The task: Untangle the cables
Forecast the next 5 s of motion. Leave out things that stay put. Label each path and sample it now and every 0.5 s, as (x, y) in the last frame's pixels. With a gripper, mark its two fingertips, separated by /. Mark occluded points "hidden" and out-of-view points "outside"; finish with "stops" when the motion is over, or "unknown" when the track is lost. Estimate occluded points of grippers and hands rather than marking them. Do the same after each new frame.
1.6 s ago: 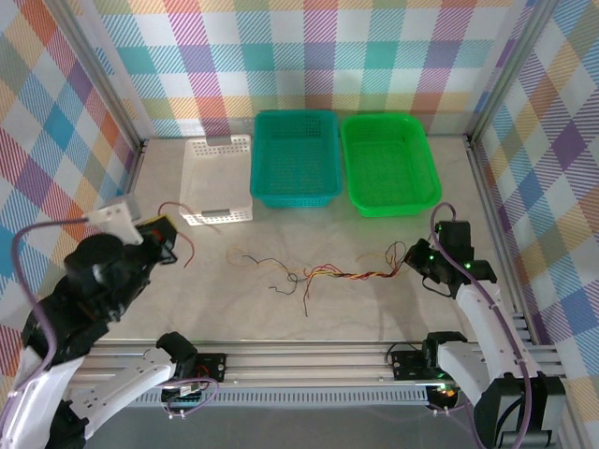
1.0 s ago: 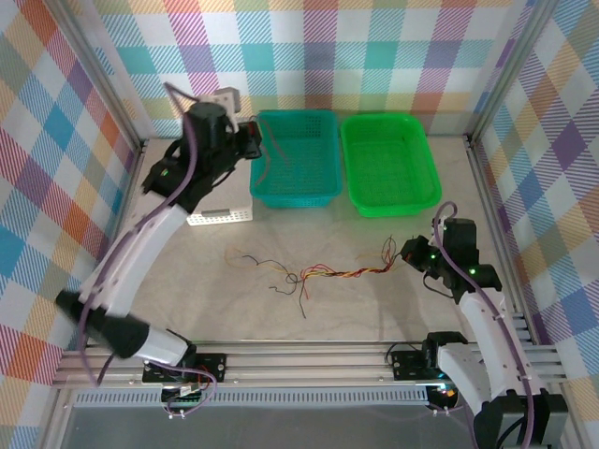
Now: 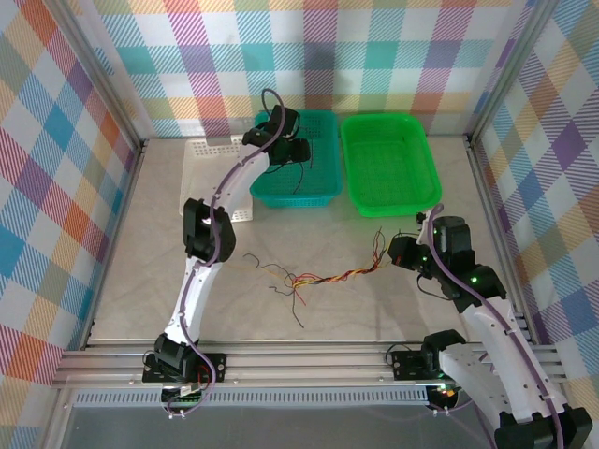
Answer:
yellow cable: (260, 268) (262, 269) (263, 270) (264, 271) (266, 272) (267, 274) (269, 275) (272, 277) (275, 278) (306, 273) (333, 267)
bundle of red, yellow and black cables: (326, 274) (326, 271) (327, 267) (327, 264) (323, 263) (319, 261) (316, 259) (317, 254) (318, 250) (316, 255) (325, 258)
robot's left gripper: (285, 155)/(302, 152) (280, 146)/(307, 139) (306, 237)/(326, 235) (288, 269)/(301, 269) (287, 280)/(299, 280) (297, 283)/(304, 283) (299, 281)/(299, 281) (307, 273)/(307, 273) (309, 271)/(309, 271) (303, 264)/(303, 264) (265, 263)/(265, 263)
robot's right gripper: (389, 245)/(390, 245) (384, 239)/(384, 239) (375, 228)/(375, 229) (371, 222)/(372, 222) (370, 222)/(371, 222) (370, 221)/(370, 222) (366, 224)/(368, 225) (318, 262)/(327, 263) (311, 265)/(317, 265) (322, 259)/(323, 259) (375, 262)/(376, 262)

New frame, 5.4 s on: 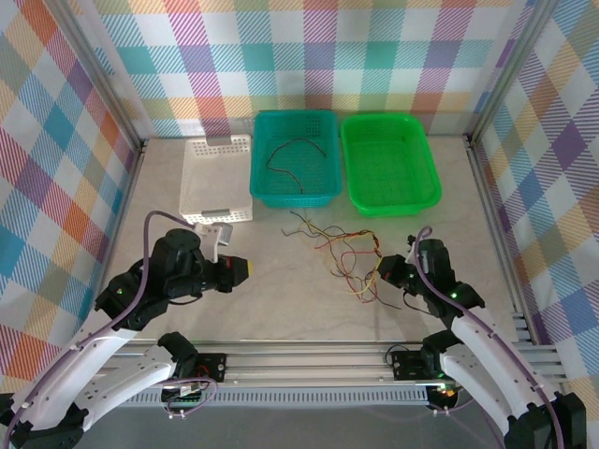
yellow cable: (339, 263) (327, 261) (325, 268) (324, 276) (324, 292) (320, 293) (315, 295) (304, 295) (300, 296) (302, 290) (296, 277)
bundle of red, yellow and black cables: (347, 255) (336, 257) (334, 266) (333, 271) (328, 271) (334, 270) (340, 269) (330, 267) (327, 268) (329, 266) (321, 258)
robot's left gripper: (251, 265)/(251, 265) (284, 270)/(301, 270) (304, 269)/(323, 273) (321, 264)/(336, 270) (322, 270)/(322, 270) (291, 286)/(291, 286) (263, 284)/(263, 284) (285, 275)/(305, 279) (293, 263)/(318, 265) (313, 253)/(319, 253) (298, 247)/(298, 247)
robot's right gripper: (379, 264)/(379, 264) (357, 261)/(357, 261) (348, 267)/(348, 267) (344, 270)/(344, 270) (346, 263)/(347, 263) (360, 259)/(361, 259) (387, 258)/(387, 259) (363, 253)/(363, 253) (359, 257)/(360, 257) (360, 260)/(360, 260) (374, 260)/(375, 260)

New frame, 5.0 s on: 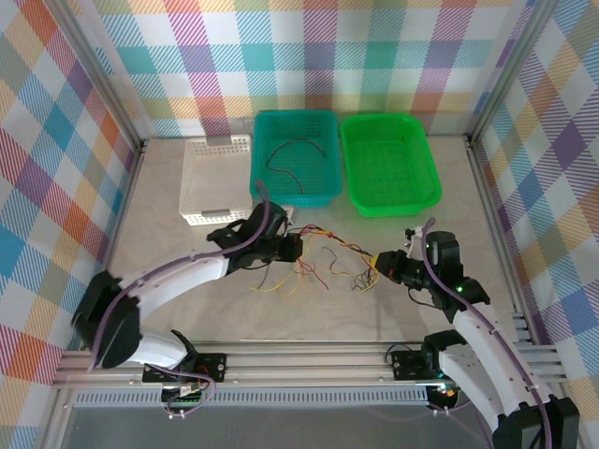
yellow cable: (296, 277) (253, 285) (231, 283) (263, 297) (274, 296) (277, 294) (285, 295) (298, 297) (292, 299) stops
bundle of red, yellow and black cables: (321, 258) (297, 262) (257, 261) (273, 266) (282, 268) (285, 268) (305, 266) (337, 263) (317, 267) (314, 264) (311, 261)
robot's left gripper: (299, 246)/(299, 246) (262, 257)/(262, 257) (222, 256)/(222, 256) (251, 261)/(251, 261) (264, 264)/(264, 264) (265, 263)/(265, 263) (234, 247)/(234, 247) (244, 261)/(247, 259) (275, 266)/(290, 263) (292, 265)/(296, 264) (293, 263)/(293, 263)
robot's right gripper: (374, 260)/(374, 260) (378, 259)/(379, 260) (405, 263)/(406, 263) (338, 258)/(351, 258) (315, 254)/(329, 248) (316, 257)/(317, 256) (372, 251)/(373, 251) (362, 258)/(363, 258) (345, 263)/(345, 263) (340, 265)/(340, 265) (339, 258)/(349, 255)

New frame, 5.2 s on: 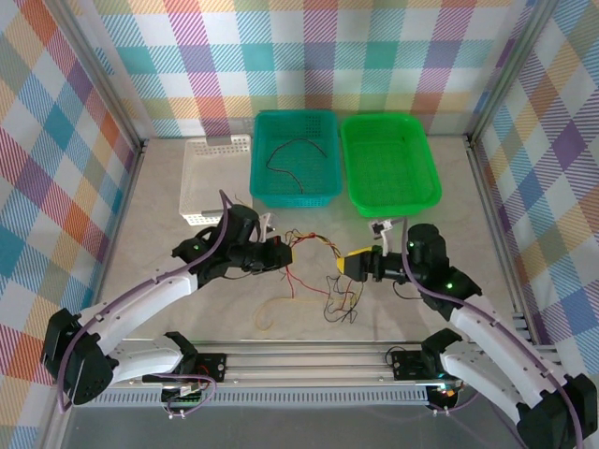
yellow cable: (290, 302) (288, 300) (283, 297) (278, 297) (281, 297) (283, 297) (283, 297) (316, 284) (284, 284) (260, 288) (262, 297)
bundle of red, yellow and black cables: (310, 260) (301, 252) (290, 242) (284, 240) (286, 240) (288, 241) (286, 243) (301, 254) (266, 256) (245, 257) (264, 254)
robot's left gripper: (294, 258)/(294, 258) (284, 247)/(284, 247) (276, 239)/(276, 239) (271, 239)/(271, 239) (270, 241)/(270, 241) (269, 244)/(269, 244) (268, 246)/(268, 246) (257, 262)/(257, 262) (230, 256)/(231, 256) (202, 256)/(202, 256) (234, 250)/(234, 250)
robot's right gripper: (337, 262)/(348, 256) (336, 285)/(351, 282) (332, 280)/(347, 278) (322, 276)/(334, 273) (346, 254)/(357, 250) (334, 251)/(342, 249) (337, 250)/(338, 250) (379, 244)/(379, 244) (400, 257)/(400, 257) (428, 258)/(428, 258) (339, 267)/(349, 265)

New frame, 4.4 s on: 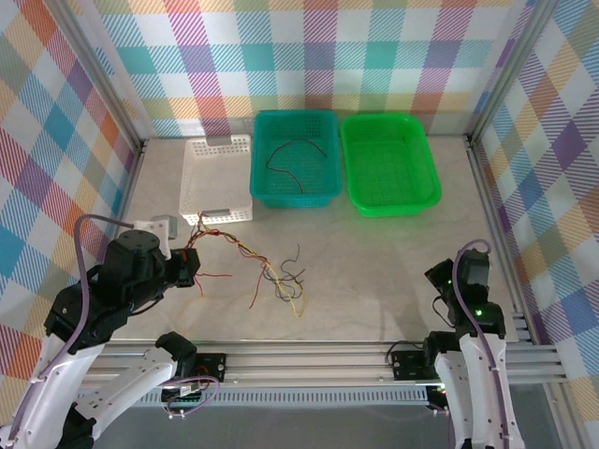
yellow cable: (260, 286) (261, 296) (264, 300) (281, 293) (298, 286) (370, 257) (406, 238) (411, 229) (416, 221) (424, 210) (429, 191)
bundle of red, yellow and black cables: (241, 258) (260, 255) (274, 252) (276, 252) (278, 252) (266, 247) (271, 243) (248, 240) (225, 237) (171, 240) (135, 244)
robot's left gripper: (196, 253)/(196, 253) (230, 253)/(230, 253) (239, 244)/(239, 244) (240, 241)/(241, 241) (230, 248)/(230, 248) (203, 247)/(203, 247) (197, 251)/(197, 251) (176, 251)/(176, 251) (149, 252)/(150, 252) (93, 258)/(94, 258) (90, 259)/(91, 259)
robot's right gripper: (438, 268)/(439, 269) (351, 261)/(361, 260) (316, 286)/(325, 281) (316, 290)/(320, 288) (366, 262)/(366, 262) (417, 272)/(417, 273) (460, 248)/(461, 249) (484, 235)/(485, 235) (488, 234)/(489, 235) (485, 235)/(486, 236) (480, 233)/(480, 233)

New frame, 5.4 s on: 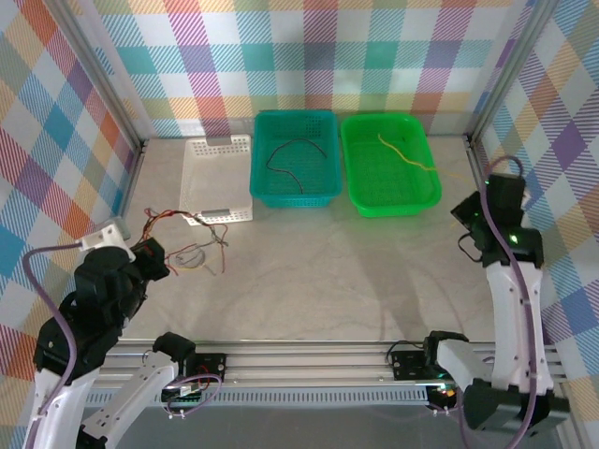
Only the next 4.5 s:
yellow cable: (424, 169) (408, 161) (392, 153) (381, 148) (392, 160) stops
bundle of red, yellow and black cables: (184, 237) (222, 237) (261, 238) (291, 239) (293, 243) (297, 245) (299, 251) (297, 257) stops
robot's left gripper: (155, 239)/(155, 239) (208, 222)/(208, 222) (268, 230)/(268, 230) (274, 234)/(275, 234) (276, 236)/(276, 236) (279, 238)/(279, 238) (290, 239)/(290, 239) (291, 238)/(291, 238) (293, 236)/(294, 236) (292, 233)/(294, 233)
robot's right gripper: (474, 208)/(475, 209) (452, 177)/(453, 177) (417, 161)/(417, 161) (393, 164)/(394, 164) (386, 174)/(398, 178) (379, 159)/(398, 166) (325, 232)/(339, 227) (314, 249)/(324, 239) (310, 251)/(315, 245) (307, 251)/(308, 251)

